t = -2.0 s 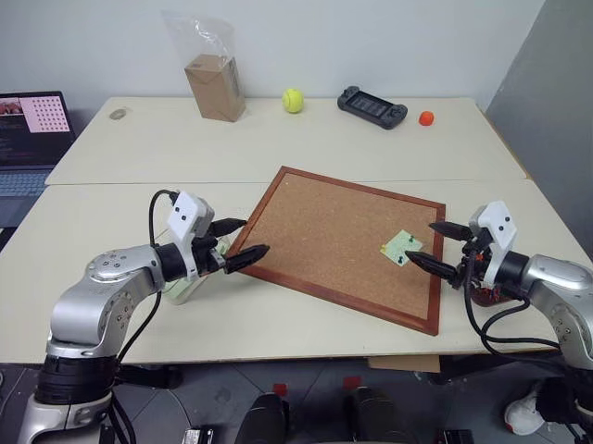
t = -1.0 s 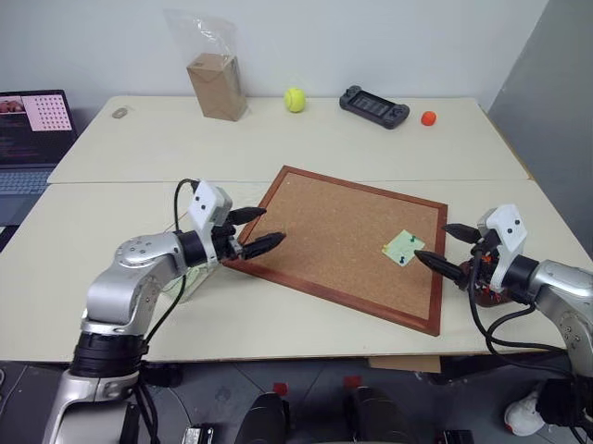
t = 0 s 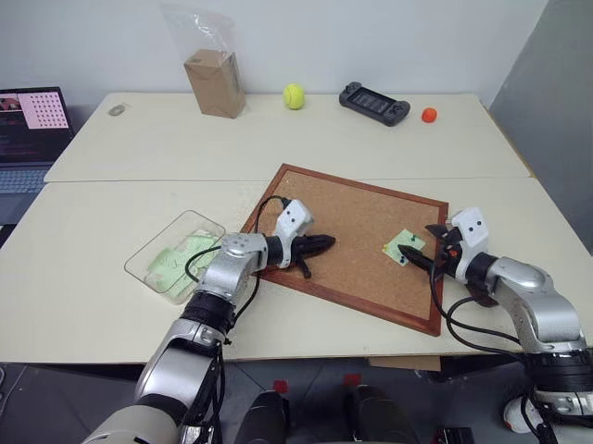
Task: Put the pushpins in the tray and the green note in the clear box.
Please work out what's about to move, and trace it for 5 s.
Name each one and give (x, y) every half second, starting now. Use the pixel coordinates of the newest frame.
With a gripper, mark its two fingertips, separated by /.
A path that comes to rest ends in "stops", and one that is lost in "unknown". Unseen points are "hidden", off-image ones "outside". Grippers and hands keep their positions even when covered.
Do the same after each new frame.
dark green pushpin: (413, 240) (413, 240) (415, 238) (418, 234) (428, 222) (487, 251) (493, 270) (492, 282) hidden hidden hidden
right gripper: (397, 245)/(424, 227) (396, 239)/(418, 226) (403, 236)/(414, 229) (412, 231)/(416, 227) (423, 218)/(426, 216) (482, 246)/(484, 244) (486, 260)/(498, 257) (469, 263)/(495, 255) (409, 272)/(426, 250) (394, 262)/(408, 247) (398, 261)/(402, 255)

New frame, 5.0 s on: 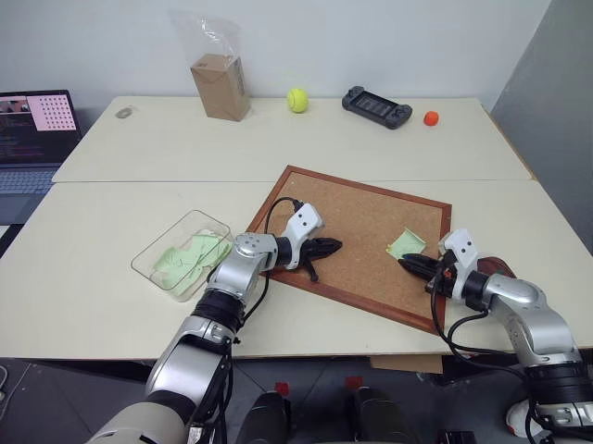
blue pushpin: (404, 259) (410, 257) (450, 243) (490, 259) (493, 276) (493, 290) hidden hidden hidden hidden hidden
right gripper: (398, 261)/(402, 255) (405, 256)/(407, 253) (445, 241)/(447, 238) (485, 255)/(488, 253) (485, 261)/(499, 258) (466, 263)/(490, 255) (405, 267)/(427, 245) (374, 261)/(392, 238) (371, 250)/(386, 238) (378, 244)/(381, 242) (382, 244)/(385, 241)

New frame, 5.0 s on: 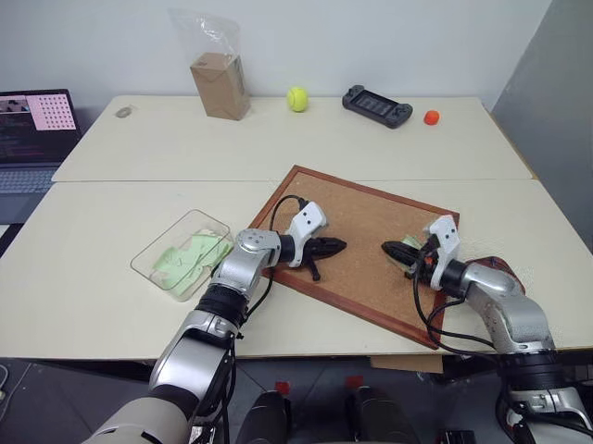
yellow pushpin: (388, 249) (406, 222) (476, 240) (492, 266) (487, 277) stops
right gripper: (381, 246)/(384, 243) (399, 219)/(402, 216) (469, 236)/(472, 233) (486, 259)/(492, 256) (481, 261)/(502, 257) (477, 260)/(517, 256) (479, 253)/(520, 251) (480, 248)/(521, 247) (477, 263)/(511, 254) (491, 244)/(526, 249) (490, 250)/(528, 252)

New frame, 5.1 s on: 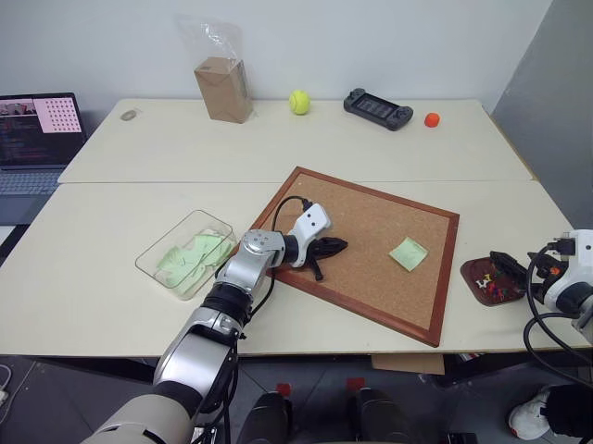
green note: (408, 254) (408, 254) (408, 254) (408, 254) (408, 254) (408, 254) (407, 244) (392, 229) (365, 222) (344, 217) (346, 216)
left gripper: (347, 245)/(346, 242) (348, 245)/(347, 242) (348, 245)/(346, 242) (347, 245)/(346, 242) (347, 245)/(346, 242) (347, 245)/(345, 242) (344, 246)/(341, 240) (342, 242)/(335, 233) (348, 231)/(335, 222) (353, 221)/(337, 214) (351, 218)/(345, 215)
right gripper: (490, 252)/(528, 253) (493, 249)/(531, 252) (480, 254)/(516, 250) (444, 252)/(473, 232) (413, 255)/(439, 238) (411, 252)/(425, 243) (414, 239)/(419, 236) (402, 221)/(405, 218) (374, 213)/(377, 210) (352, 206)/(355, 203) (354, 205)/(357, 203)

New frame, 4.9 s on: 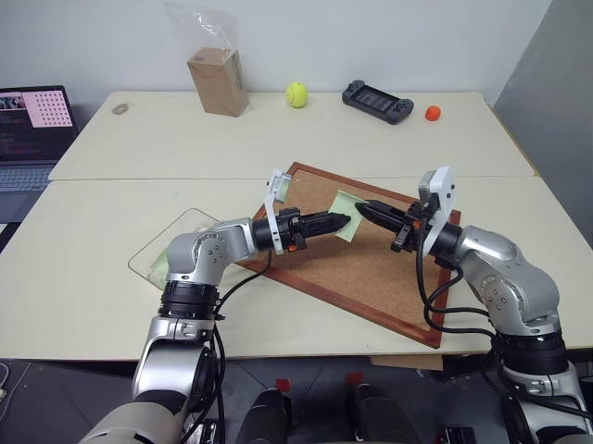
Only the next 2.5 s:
green note: (346, 216) (348, 216) (349, 215) (285, 194) (220, 216) (196, 246)
left gripper: (351, 218)/(344, 215) (351, 216)/(349, 215) (350, 216)/(348, 215) (286, 194)/(284, 192) (220, 207)/(207, 206) (193, 226)/(165, 227)
right gripper: (354, 205)/(357, 203) (354, 205)/(357, 203) (357, 216)/(372, 196) (357, 231)/(372, 204) (338, 238)/(351, 206) (323, 244)/(333, 209)

